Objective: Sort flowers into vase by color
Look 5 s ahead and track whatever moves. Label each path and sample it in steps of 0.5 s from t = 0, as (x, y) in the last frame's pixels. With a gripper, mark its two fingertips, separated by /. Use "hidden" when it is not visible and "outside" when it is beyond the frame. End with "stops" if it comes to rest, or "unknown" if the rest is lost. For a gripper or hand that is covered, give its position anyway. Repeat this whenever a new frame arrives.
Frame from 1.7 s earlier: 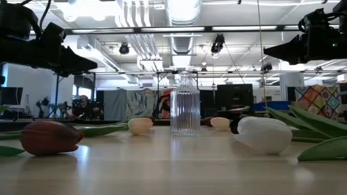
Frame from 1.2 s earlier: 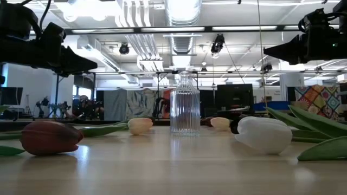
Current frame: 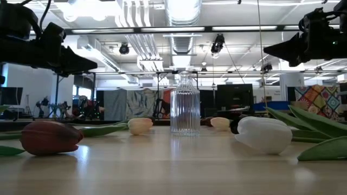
dark red tulip: (223, 122) (223, 122) (223, 122) (223, 122) (223, 122) (223, 122) (223, 122) (221, 109) (202, 63) (186, 37) (183, 35)
robot's right gripper: (263, 57)/(263, 57) (263, 60)/(263, 60) (258, 61)/(258, 62) (236, 76)/(236, 76) (222, 101)/(222, 101) (222, 114)/(222, 114) (228, 126)/(228, 125) (223, 115)/(223, 115) (195, 62)/(195, 62) (181, 34)/(181, 34) (181, 30)/(181, 30)

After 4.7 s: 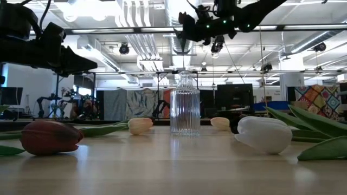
dark red tulip: (182, 37) (184, 34) (181, 46) (179, 58) (176, 69) stops
robot's right gripper: (179, 34)/(179, 34) (181, 31)/(181, 31) (178, 40)/(178, 40) (173, 60)/(173, 60) (173, 66)/(173, 66) (173, 70)/(177, 71) (179, 58)/(183, 59) (199, 54)/(199, 54) (249, 81)/(249, 81) (309, 87)/(305, 91) (308, 119)/(302, 120)

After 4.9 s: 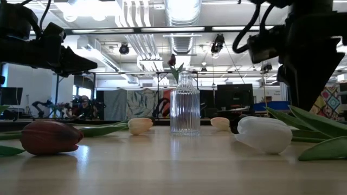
dark purple tulip: (281, 125) (280, 124) (239, 86) (193, 29) (177, 23) (174, 27) (177, 31) (181, 35) (184, 39) (187, 51) (189, 56)
robot's right gripper: (308, 111)/(301, 115) (303, 138)/(298, 136) (245, 91)/(245, 91) (182, 8)/(182, 8) (175, 11)/(175, 11) (174, 18)/(174, 18) (176, 21)/(176, 21) (182, 28)/(182, 28) (185, 30)/(185, 30) (186, 41)/(188, 42) (186, 48)/(191, 50)

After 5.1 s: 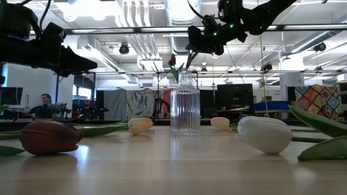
dark purple tulip: (190, 56) (190, 55) (177, 70) (173, 74) stops
red tulip: (36, 138) (36, 138) (36, 138) (36, 138) (36, 138) (36, 138) (36, 138) (36, 137) (43, 128) (78, 91) (141, 38)
peach tulip: (104, 130) (104, 130) (104, 130) (104, 130) (104, 130) (104, 130) (104, 130) (104, 130) (104, 130) (106, 130) (125, 128)
robot's left gripper: (96, 66)/(96, 66) (96, 66)/(96, 66) (97, 62)/(97, 61) (101, 67)/(101, 67) (101, 79)/(101, 79) (17, 95)/(17, 95) outside outside outside (72, 106)/(72, 106) (141, 37)/(141, 37)
robot's right gripper: (186, 49)/(192, 51) (189, 46)/(196, 49) (194, 44)/(200, 45) (199, 50)/(199, 50) (205, 52)/(205, 52) (204, 50)/(204, 50) (204, 51)/(204, 51) (204, 48)/(204, 48) (204, 48)/(204, 48) (203, 46)/(203, 46) (201, 41)/(201, 41)

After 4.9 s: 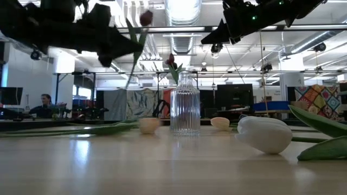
red tulip: (139, 42) (149, 29) (160, 32) (166, 37) (167, 45) (169, 54) (167, 59) (164, 63) (163, 66) stops
peach tulip: (114, 129) (160, 127) stops
robot's left gripper: (142, 47)/(142, 47) (158, 32)/(158, 32) (174, 37)/(174, 37) (166, 37)/(166, 37) (169, 46)/(169, 46) (175, 59)/(175, 58) (172, 67)/(173, 66) (159, 66)/(161, 66) (140, 74)/(140, 72) (123, 104)/(124, 103) (119, 126)/(120, 125)

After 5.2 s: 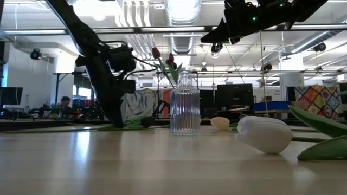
dark purple tulip: (115, 126) (112, 122) (140, 69) (156, 53) (160, 49) (162, 49) (166, 46) (179, 42) (182, 39) (188, 32) (192, 28)
robot's left gripper: (119, 130)/(119, 130) (117, 120)/(117, 120) (146, 62)/(146, 62) (160, 42)/(160, 42) (165, 39)/(165, 39) (165, 42)/(165, 42) (164, 47)/(164, 45) (159, 54)/(162, 51) (149, 61)/(152, 59) (140, 62)/(142, 60) (138, 64)/(140, 62)
robot's right gripper: (201, 41)/(201, 41) (203, 48)/(203, 48) (200, 44)/(200, 44) (169, 41)/(171, 44) (164, 34)/(166, 36) (164, 30)/(165, 31) (169, 27)/(169, 27) (180, 25)/(180, 25) (183, 22)/(183, 22) (191, 18)/(191, 18) (192, 19)/(192, 19)

